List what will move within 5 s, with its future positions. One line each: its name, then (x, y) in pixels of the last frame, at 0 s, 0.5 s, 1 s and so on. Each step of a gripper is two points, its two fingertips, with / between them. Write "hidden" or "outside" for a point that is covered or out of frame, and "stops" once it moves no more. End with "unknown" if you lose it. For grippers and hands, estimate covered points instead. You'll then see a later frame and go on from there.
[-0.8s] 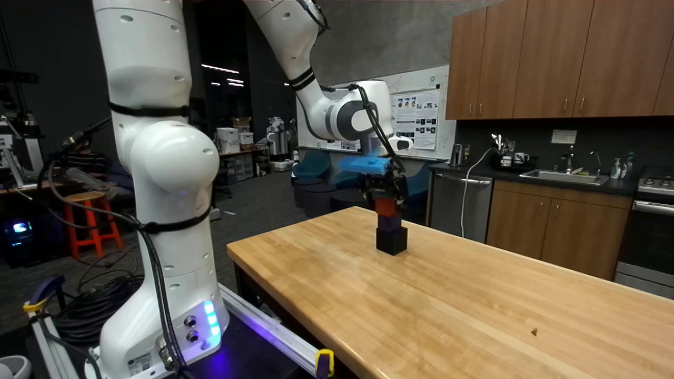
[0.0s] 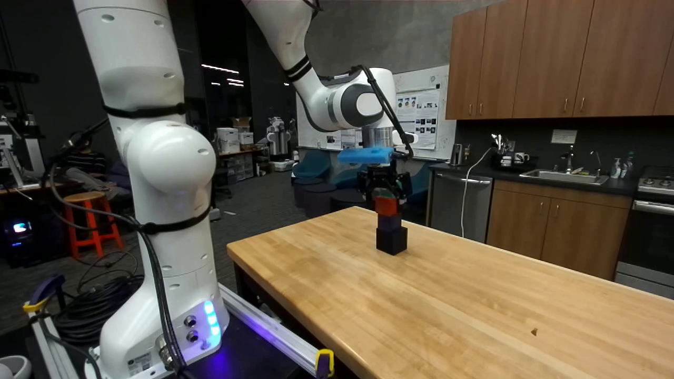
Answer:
gripper: (399, 214)/(371, 210) (400, 211)/(371, 206) (401, 197)/(373, 193) (403, 172)/(377, 170) (396, 169)/(380, 169) (395, 171)/(394, 171) (400, 172)/(399, 172) (406, 179)/(405, 179) (409, 186)/(408, 186) stops

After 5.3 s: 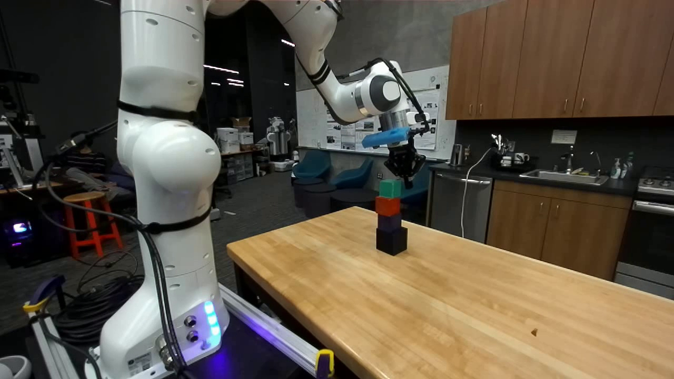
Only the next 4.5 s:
gripper: (410, 189)/(410, 189) (407, 192)/(407, 192) (405, 193)/(405, 193) (402, 192)/(402, 192) (403, 189)/(402, 189) (406, 181)/(406, 181) (408, 172)/(408, 172) (399, 173)/(399, 173) (393, 174)/(388, 174) (395, 174)/(385, 174)

